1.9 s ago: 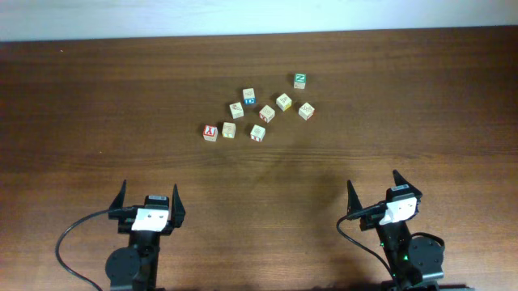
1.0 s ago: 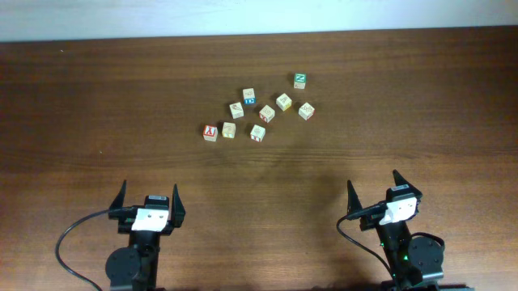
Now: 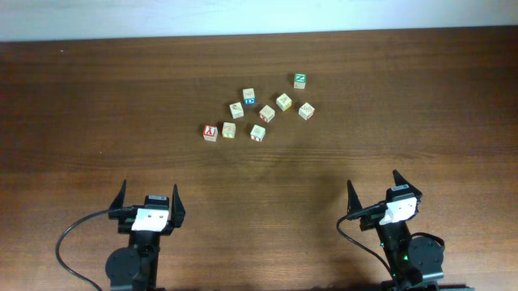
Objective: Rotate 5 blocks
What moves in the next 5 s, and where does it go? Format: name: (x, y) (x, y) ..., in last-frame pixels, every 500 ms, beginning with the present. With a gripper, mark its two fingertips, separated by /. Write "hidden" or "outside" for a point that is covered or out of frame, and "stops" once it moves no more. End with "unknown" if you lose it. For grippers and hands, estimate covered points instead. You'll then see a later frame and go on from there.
wooden block with red patterned faces: (306, 111) (306, 111) (306, 111) (306, 111) (306, 111) (306, 111) (306, 111) hidden hidden (316, 153) (317, 159)
robot's left gripper: (127, 181)/(172, 186) (127, 181)/(172, 186) (127, 181)/(172, 186) (139, 174)/(185, 184) (139, 117)/(187, 135) (149, 62)/(190, 77) (151, 65)/(191, 79) stops
robot's right gripper: (350, 181)/(392, 171) (350, 181)/(392, 171) (350, 181)/(392, 171) (350, 180)/(392, 168) (347, 167)/(390, 148) (326, 90)/(363, 76) (298, 102)/(323, 92) (296, 115)/(311, 106) (305, 114)/(312, 111) (308, 140)/(315, 140) (310, 157)/(320, 156)

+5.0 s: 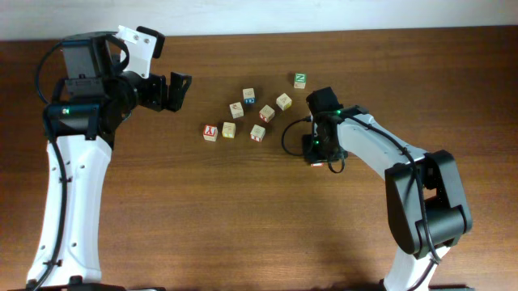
wooden block with green drawing and red side: (257, 133) (257, 133) (257, 133) (263, 137) (268, 141) (279, 147) (298, 157) (302, 159) stops
robot's right gripper: (310, 157)/(320, 156) (297, 128)/(312, 128) (249, 115)/(264, 118) (252, 124)/(268, 128) (259, 132)/(269, 133) (274, 146)/(281, 145) (298, 154)/(306, 154) (288, 140)/(305, 139) (254, 104)/(276, 106) (260, 112)/(271, 116) (266, 133)/(277, 134)

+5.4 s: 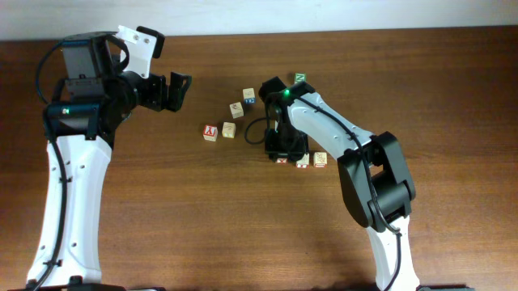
wooden block with red letter side: (282, 155) (282, 155) (282, 155) (282, 155) (282, 155) (282, 155) (285, 155) (292, 155) stops
wooden block with yellow side: hidden hidden hidden hidden hidden hidden (263, 154) (276, 154) stops
robot's right gripper: (275, 161)/(287, 161) (272, 144)/(289, 145) (274, 90)/(292, 94) (270, 96)/(287, 103) (272, 102)/(282, 103) (248, 139)/(258, 137) (259, 158)/(269, 157) (271, 156)/(284, 155) (280, 99)/(298, 100) (292, 69)/(313, 72) (294, 78)/(305, 80)

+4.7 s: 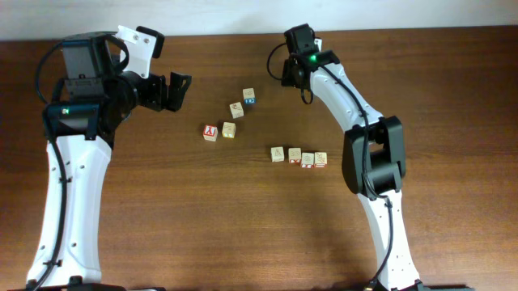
wooden block with yellow side: (277, 154) (277, 154) (277, 154) (277, 154) (282, 154) hidden hidden (292, 152) stops
green N block: hidden hidden (265, 110) (253, 155) (264, 156) (268, 157) (271, 157) (280, 153) stops
robot's right gripper: (290, 76)/(310, 79) (294, 79)/(304, 80) (258, 109)/(266, 109) (249, 154)/(257, 152) (260, 153)/(270, 151) (258, 149)/(274, 145) (245, 164)/(257, 160) (259, 155)/(270, 152) (281, 129)/(292, 128) (310, 170)/(319, 171) (316, 169)/(322, 171)

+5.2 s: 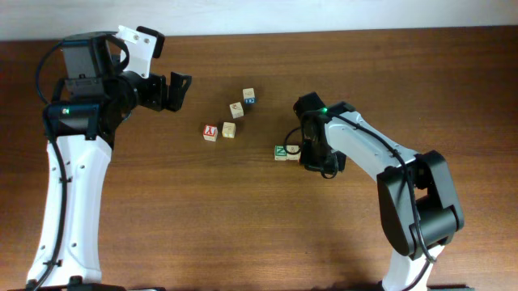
wooden block with red patterned faces: hidden hidden (328, 157) (327, 157) (322, 156) (314, 154) (310, 152) stops
wooden block with green drawing and red side: hidden hidden (316, 155) (316, 155) (310, 154) (302, 153) (298, 152) stops
wooden block with red letter side: hidden hidden (304, 155) (304, 155) (299, 154) (291, 154) (287, 153) stops
wooden block with yellow side: (292, 152) (292, 152) (292, 152) (292, 152) (287, 151) (279, 151) (275, 151) stops
green N block: (280, 153) (280, 153) (280, 153) (280, 153) (275, 152) (268, 152) (263, 152) stops
robot's right gripper: (317, 169)/(324, 170) (317, 165)/(323, 165) (338, 145)/(345, 147) (340, 160)/(346, 162) (329, 155)/(335, 157) (324, 150)/(330, 151) (316, 144)/(322, 145) (293, 138)/(300, 138) (265, 125)/(274, 125) (262, 136)/(268, 135) (264, 141)/(270, 141)

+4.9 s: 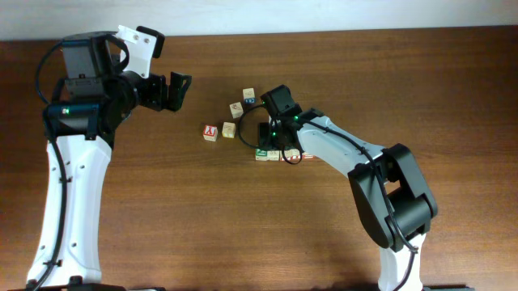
robot's right gripper: (264, 141)/(270, 141) (250, 132)/(257, 131) (239, 155)/(245, 153) (246, 158)/(253, 156) (244, 135)/(249, 134) (257, 136)/(259, 136) (260, 140)/(260, 140) (262, 143)/(262, 143) (261, 140)/(265, 139) (339, 119)/(343, 119) (337, 142)/(340, 143)

